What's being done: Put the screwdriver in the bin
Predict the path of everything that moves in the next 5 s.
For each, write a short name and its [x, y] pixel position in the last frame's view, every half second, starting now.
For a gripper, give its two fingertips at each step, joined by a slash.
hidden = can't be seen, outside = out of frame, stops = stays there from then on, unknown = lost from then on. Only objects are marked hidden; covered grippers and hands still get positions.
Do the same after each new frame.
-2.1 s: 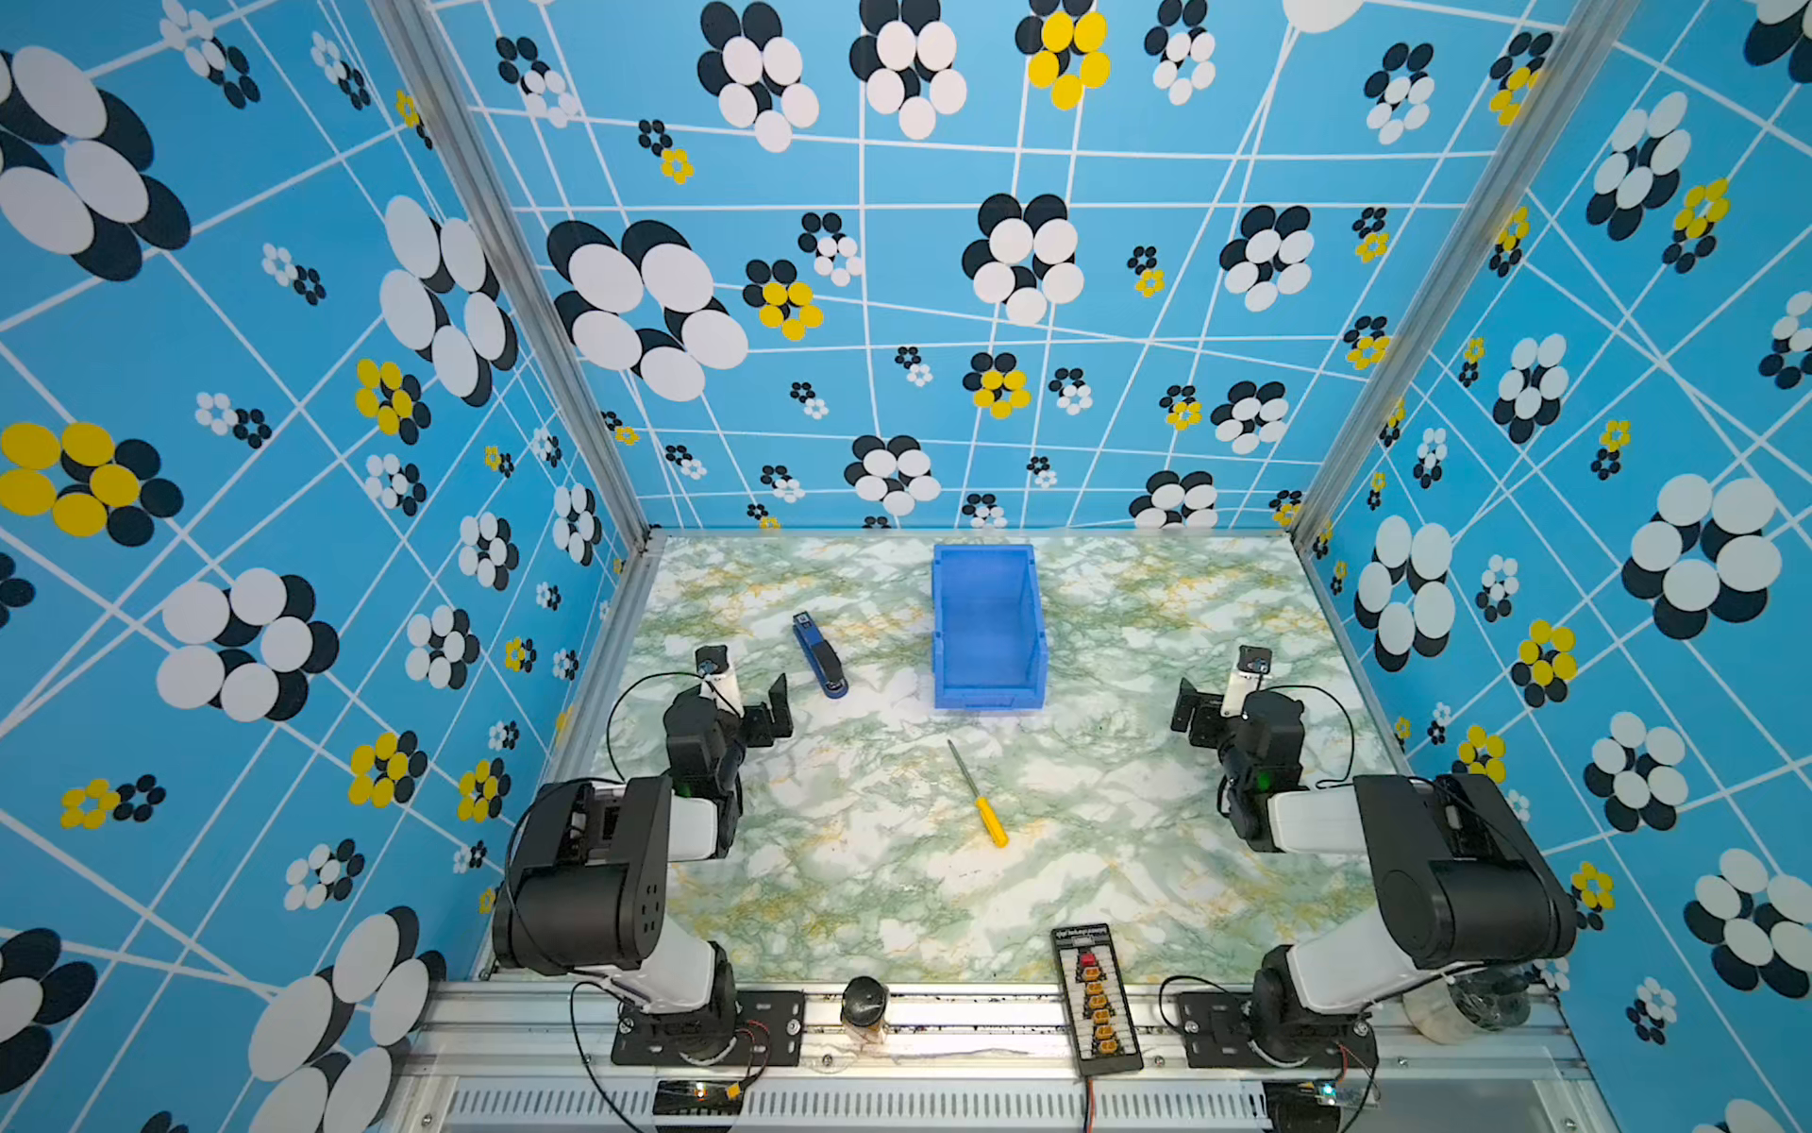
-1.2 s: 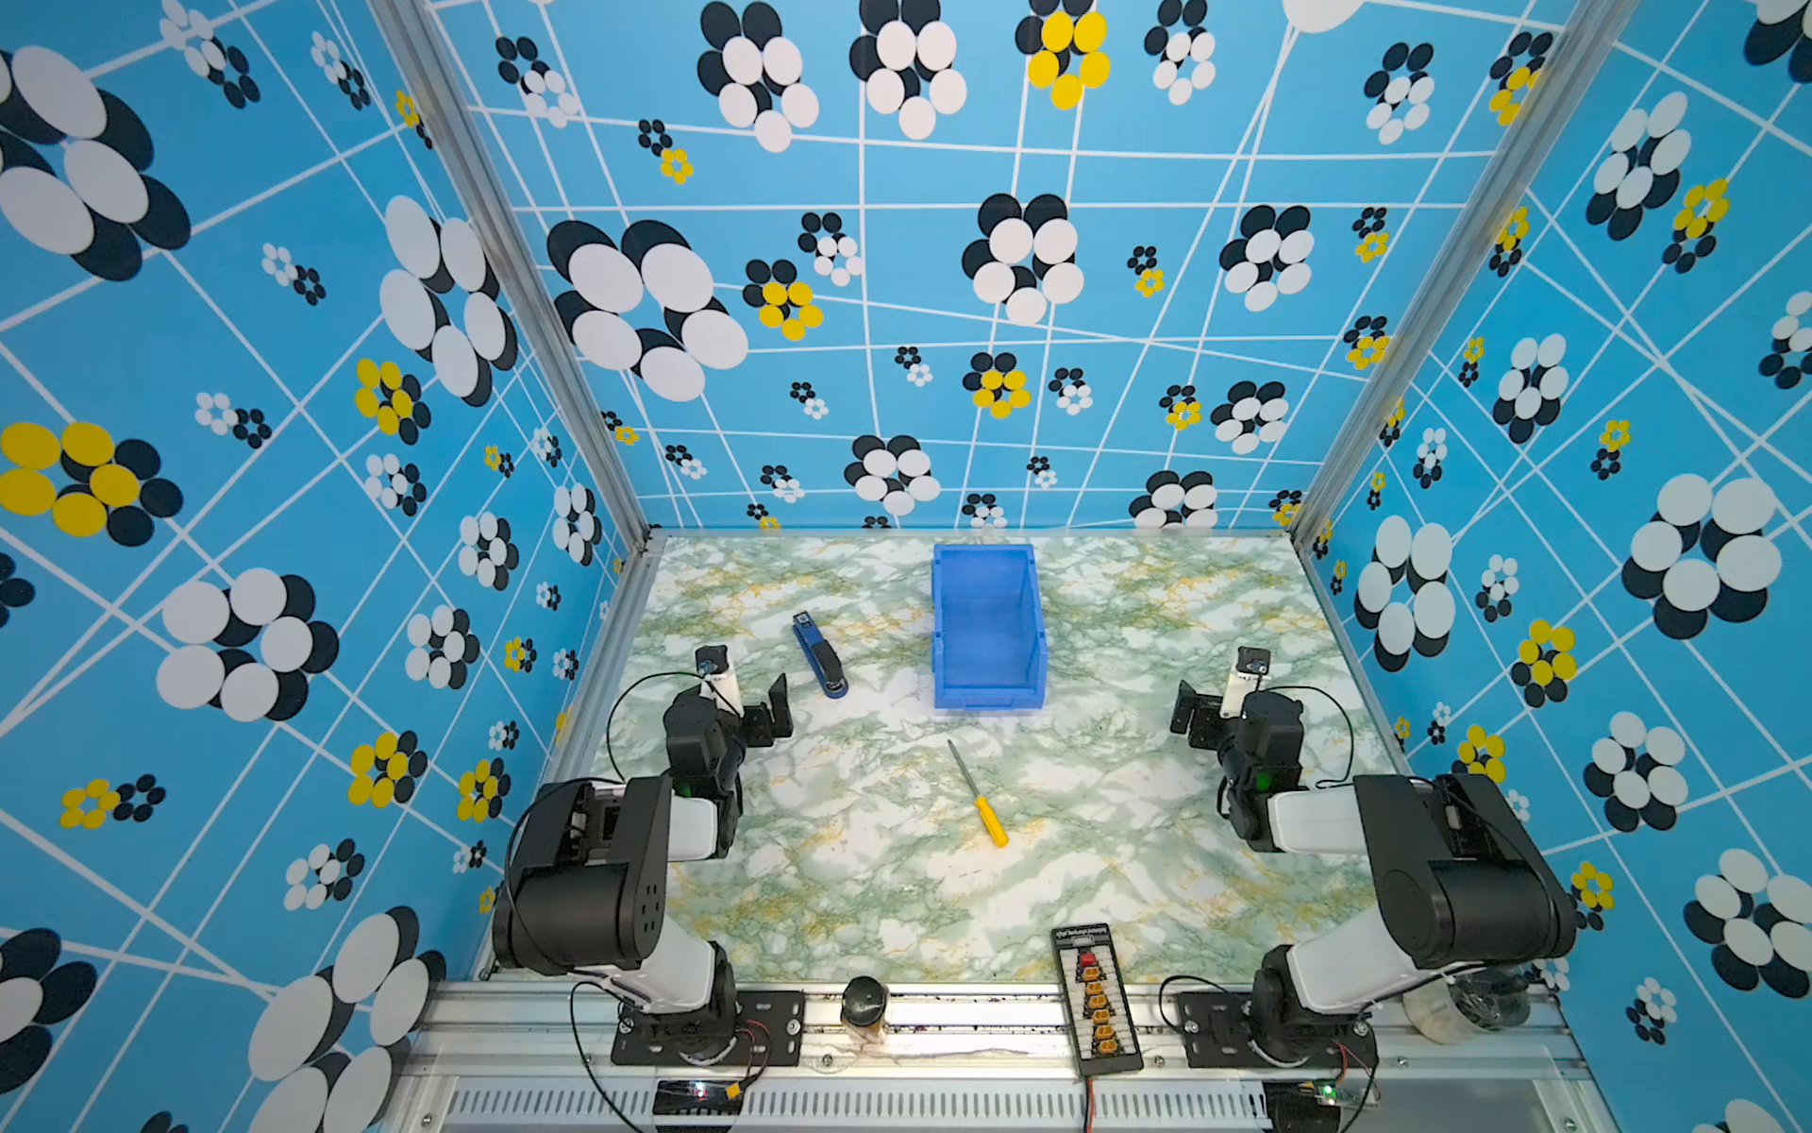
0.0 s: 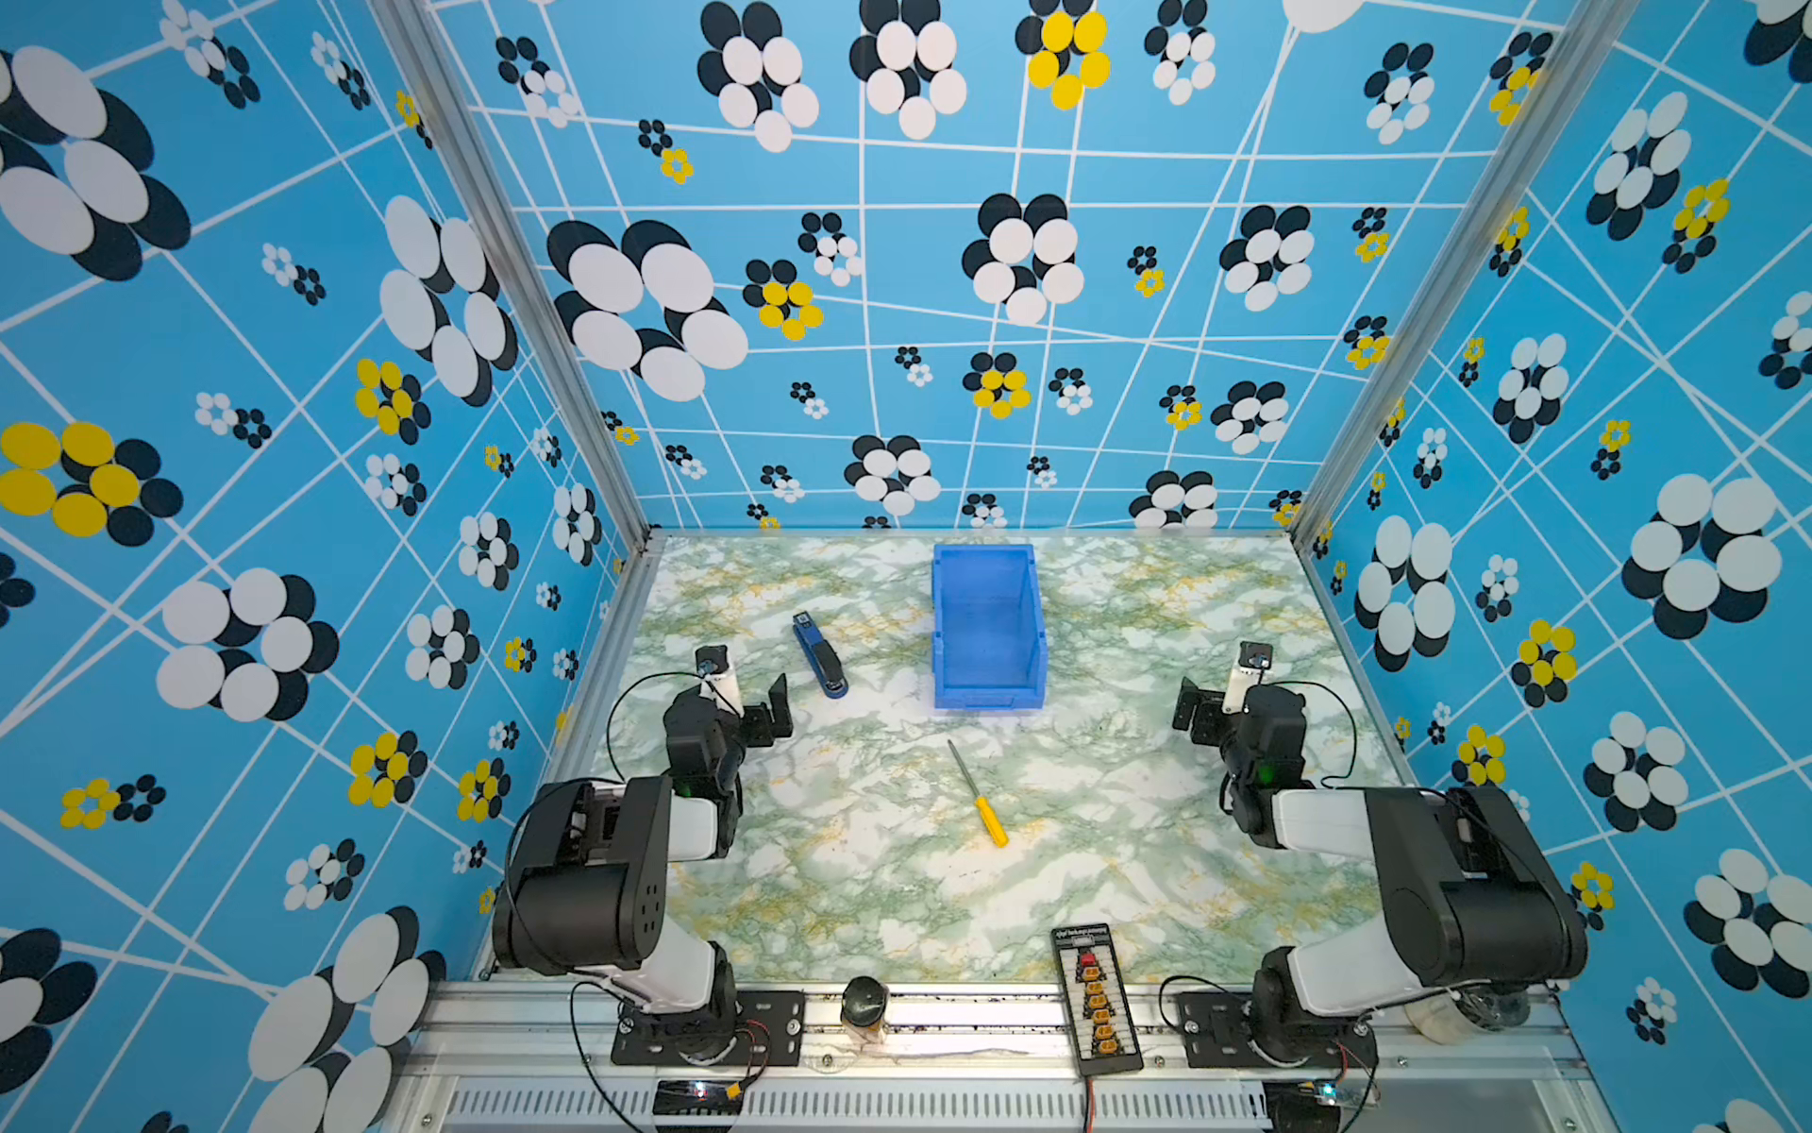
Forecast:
yellow-handled screwdriver: [980, 796] [980, 796] [980, 796] [980, 796] [980, 796] [980, 796] hidden hidden hidden [981, 773] [981, 718]
right gripper: [1183, 677]/[1175, 722] [1196, 641]/[1187, 683] [1119, 698]/[1121, 742] [1022, 766]/[1036, 811] [973, 798]/[997, 837] [965, 807]/[991, 839] [969, 811]/[990, 841] [972, 816]/[989, 842] [977, 815]/[997, 843] [978, 799]/[998, 829] [981, 746]/[998, 776]

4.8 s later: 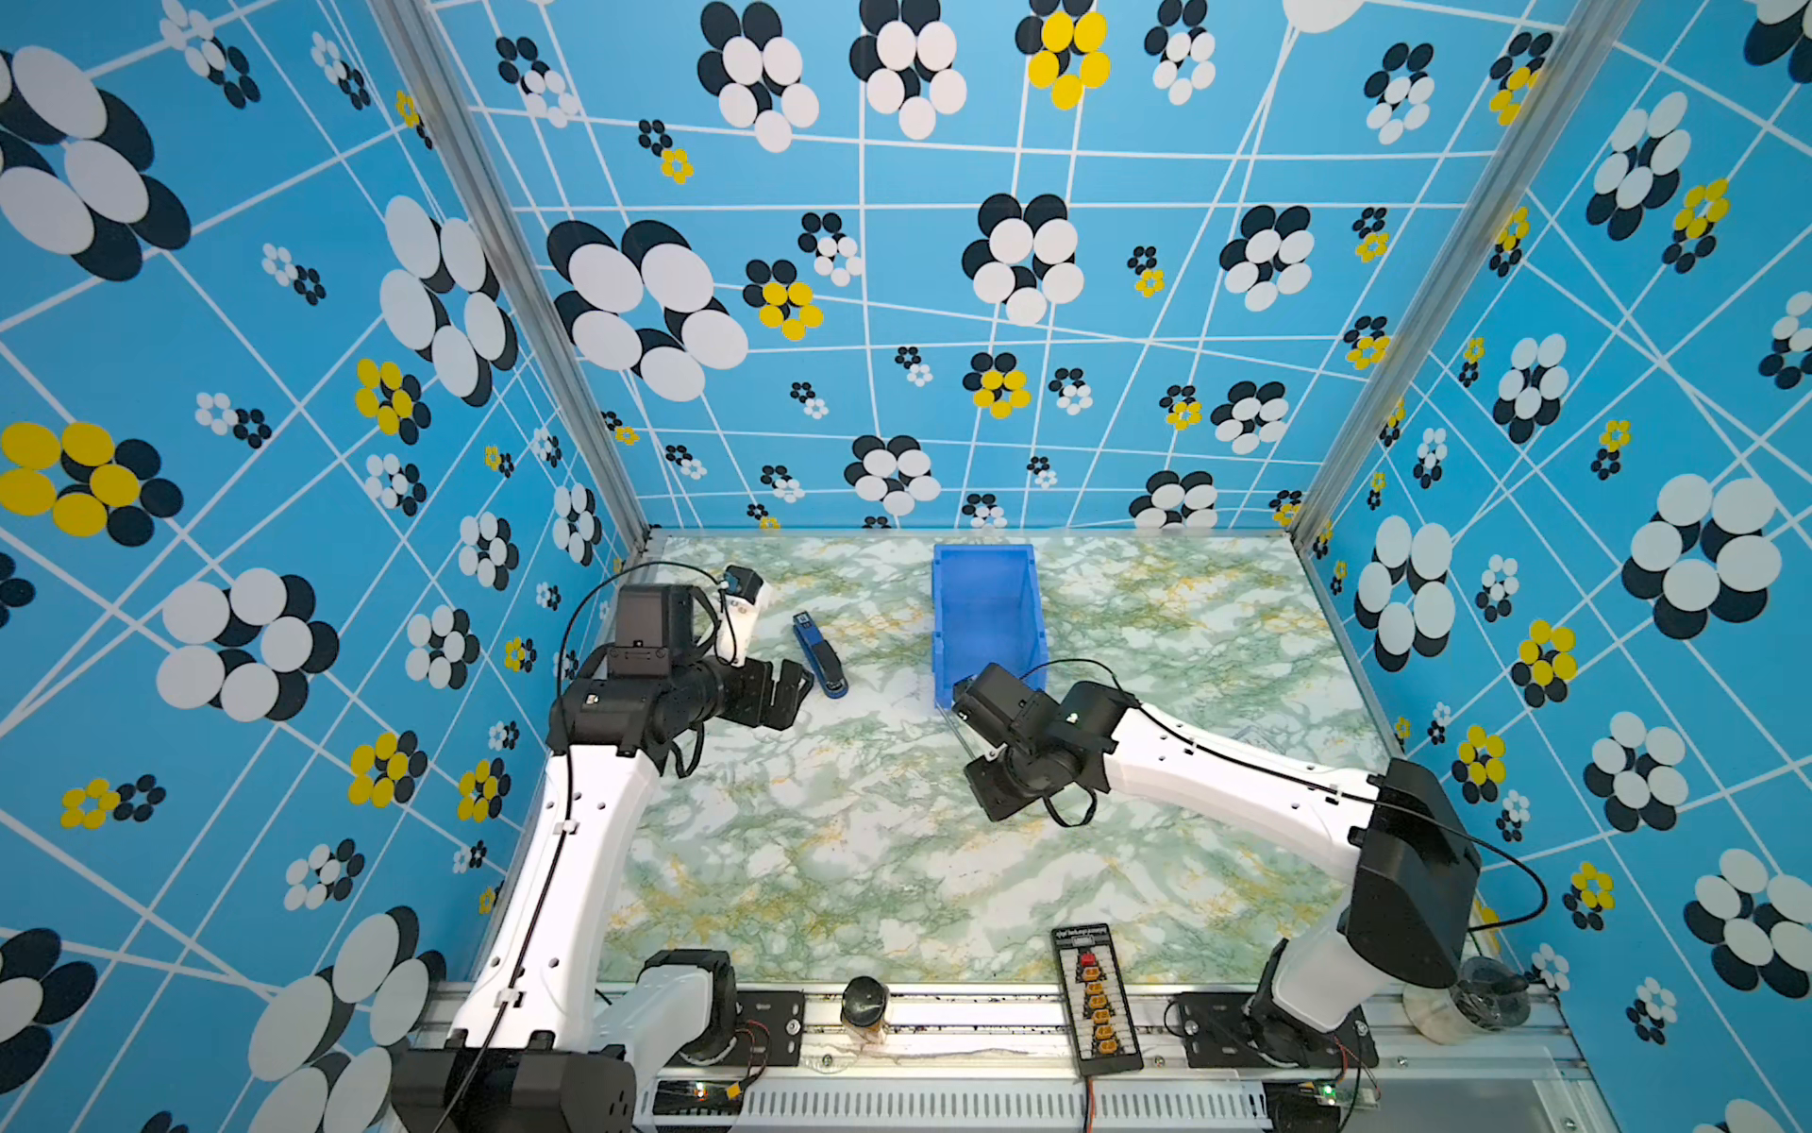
yellow-handled screwdriver: [974, 756] [991, 660] hidden hidden hidden [968, 643] stops
left gripper: [804, 668]/[790, 725] [804, 671]/[787, 728] [807, 674]/[787, 731] [807, 674]/[787, 731] [807, 674]/[787, 731] [807, 674]/[787, 731] [805, 670]/[789, 727] [795, 662]/[783, 718] [758, 650]/[762, 702] [765, 686]/[771, 737] [769, 674]/[775, 725]
right gripper: [974, 785]/[994, 816] [991, 688]/[1005, 717] [957, 623]/[968, 649] [954, 631]/[966, 657] [954, 634]/[965, 657] [949, 629]/[968, 660] [972, 577]/[984, 616] [1027, 574]/[1033, 623] [1100, 652]/[1101, 705] [1169, 680]/[1164, 726] [1183, 688]/[1177, 731]

